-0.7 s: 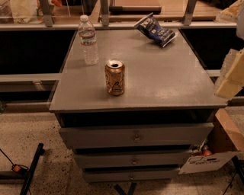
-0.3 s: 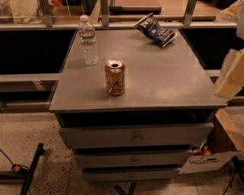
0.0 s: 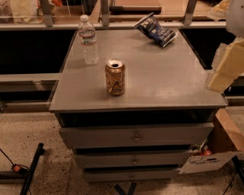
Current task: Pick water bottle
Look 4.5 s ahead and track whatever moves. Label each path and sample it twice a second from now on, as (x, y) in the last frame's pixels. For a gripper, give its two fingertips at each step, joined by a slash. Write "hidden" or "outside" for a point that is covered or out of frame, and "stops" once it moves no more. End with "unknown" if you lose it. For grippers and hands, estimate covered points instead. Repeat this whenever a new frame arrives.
clear plastic water bottle: (89, 42) (89, 42) (89, 42) (89, 42) (89, 42) (89, 42) (89, 42) (88, 42) (88, 38) (89, 28)
robot gripper: (211, 89)/(209, 15) (177, 71)/(178, 9) (145, 61)/(152, 9) (114, 54)/(128, 12) (93, 49)/(110, 15) (79, 47)/(97, 19) (75, 46)/(90, 23) (74, 42)/(83, 27) (77, 35)/(81, 26) (79, 23)/(82, 17)

